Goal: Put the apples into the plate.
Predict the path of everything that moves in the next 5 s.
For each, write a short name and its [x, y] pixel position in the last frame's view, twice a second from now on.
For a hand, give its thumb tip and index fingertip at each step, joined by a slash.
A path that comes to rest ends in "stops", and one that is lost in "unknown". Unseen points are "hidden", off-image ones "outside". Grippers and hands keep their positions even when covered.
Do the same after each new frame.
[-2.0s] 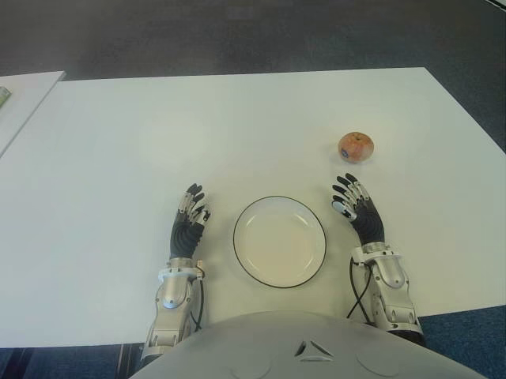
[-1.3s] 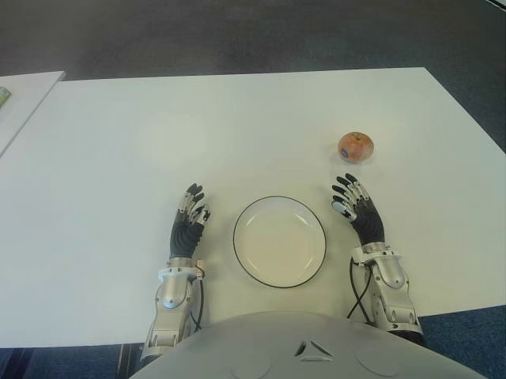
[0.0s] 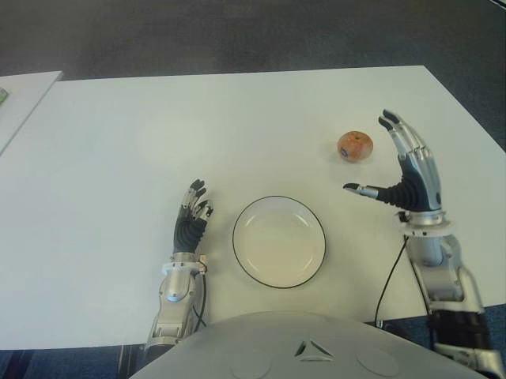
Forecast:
right robot hand: [343, 186]/[383, 111] [331, 165]/[349, 105] [329, 160]/[343, 109] [329, 159]/[343, 116] [330, 159]/[343, 122] [332, 159]/[346, 125] [334, 159]/[350, 126] [334, 159]/[351, 127] [333, 159]/[350, 127] [331, 159]/[349, 126] [327, 161]/[344, 133]

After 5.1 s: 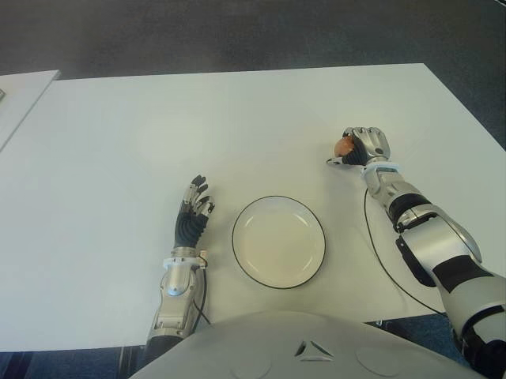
red apple: [352, 149] [353, 149] [351, 149] [349, 149] [348, 145] [347, 124] [327, 134] [301, 153] [281, 178] [274, 204] [275, 216]
right robot hand: [326, 162]/[343, 135] [326, 161]/[345, 136] [324, 160]/[343, 135] [322, 160]/[341, 135] [322, 156]/[340, 131] [320, 138]/[338, 108] [304, 154]/[313, 119] [285, 180]/[283, 138] [272, 209]/[261, 166] [270, 238]/[251, 192] [274, 253]/[250, 207]

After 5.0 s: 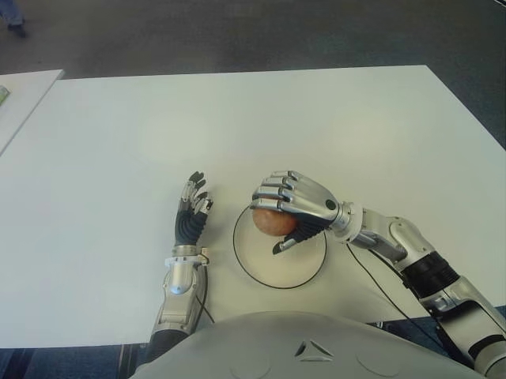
red apple: [275, 216] [276, 226] [277, 236] [279, 237] [279, 237] [281, 240] stops
left robot hand: [210, 196]/[198, 172] [210, 195]/[198, 172] [210, 195]/[198, 171] [210, 195]/[198, 171] [210, 195]/[198, 171] [214, 194]/[202, 171] [218, 195]/[206, 172] [219, 196]/[208, 173] [218, 198]/[207, 174] [216, 198]/[204, 173] [215, 197]/[203, 172]
right robot hand: [274, 253]/[250, 207] [276, 263]/[251, 218] [279, 273]/[252, 229] [280, 275]/[254, 231] [280, 274]/[255, 231] [281, 280]/[256, 233] [280, 283]/[252, 230] [279, 280]/[240, 222] [278, 270]/[243, 211] [284, 225]/[264, 167] [306, 172]/[300, 131]

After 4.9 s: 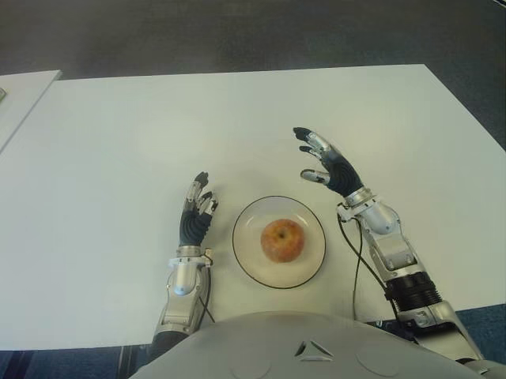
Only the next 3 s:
left robot hand: [215, 197]/[203, 172] [214, 197]/[202, 173] [212, 197]/[200, 174] [210, 204]/[200, 181] [209, 210]/[201, 187] [209, 217]/[203, 195] [209, 225]/[203, 202]
right robot hand: [300, 174]/[293, 130] [330, 162]/[329, 136] [350, 184]/[349, 165] [351, 191]/[354, 168] [350, 197]/[356, 170] [348, 200]/[353, 172] [348, 201]/[350, 173]

